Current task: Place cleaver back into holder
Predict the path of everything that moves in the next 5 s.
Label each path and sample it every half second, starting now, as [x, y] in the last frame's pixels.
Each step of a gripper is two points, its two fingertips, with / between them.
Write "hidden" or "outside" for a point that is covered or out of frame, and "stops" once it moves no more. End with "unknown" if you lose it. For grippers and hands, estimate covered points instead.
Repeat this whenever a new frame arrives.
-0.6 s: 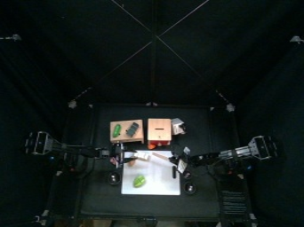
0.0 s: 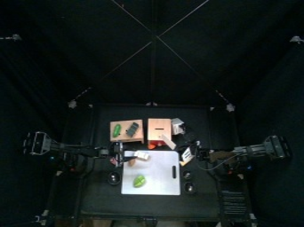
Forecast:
wooden toy cleaver: [171, 144] [177, 139] [184, 133] [183, 133] [182, 132] [182, 131] [181, 129] [179, 129] stops
right gripper: [175, 149]/[177, 147] [180, 142]/[182, 140] [185, 136]/[187, 133] [184, 135]/[186, 132] [182, 133]/[184, 130] [181, 131]/[184, 129] [181, 130]/[183, 128] stops

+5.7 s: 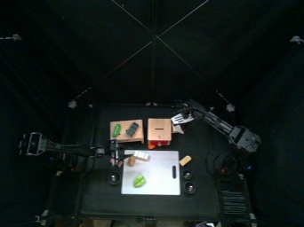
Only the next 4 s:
right gripper: [181, 128]/[184, 127] [181, 128]/[184, 127] [180, 128]/[183, 127] [179, 128]/[182, 127] [178, 128]/[181, 127] [177, 127]/[181, 127] [176, 127]/[181, 127] stops

